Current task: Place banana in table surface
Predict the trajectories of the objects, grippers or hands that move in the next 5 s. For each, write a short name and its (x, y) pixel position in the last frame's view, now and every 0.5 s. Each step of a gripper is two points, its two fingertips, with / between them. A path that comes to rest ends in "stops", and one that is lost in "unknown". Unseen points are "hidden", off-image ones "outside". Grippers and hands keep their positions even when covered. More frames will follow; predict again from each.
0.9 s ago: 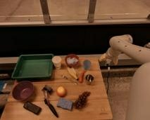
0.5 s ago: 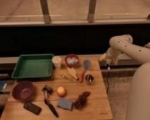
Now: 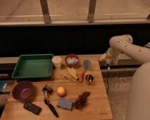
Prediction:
robot's right gripper: (98, 59)/(112, 61) (98, 59)/(112, 61) (98, 59)/(112, 61) (94, 59)/(108, 60) (78, 62)/(91, 60) (73, 67)/(86, 63) (70, 69)/(82, 64) (63, 73)/(73, 66) (64, 75)/(74, 68) (65, 75)/(74, 69) (66, 75)/(73, 69)

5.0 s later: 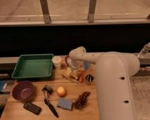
yellow banana: (73, 73) (73, 73) (72, 69) (70, 65) (69, 58) (71, 57) (71, 59) (71, 66) (70, 70) (71, 71) (72, 72)
robot's right gripper: (66, 75)/(73, 69) (69, 73)/(71, 72) (69, 71)/(70, 71) (68, 66)/(68, 66) (67, 58)/(68, 57) (68, 54)/(68, 53) (69, 59)/(70, 58) (69, 66)/(69, 65) (66, 70)/(69, 69) (63, 72)/(72, 69) (64, 71)/(74, 68)

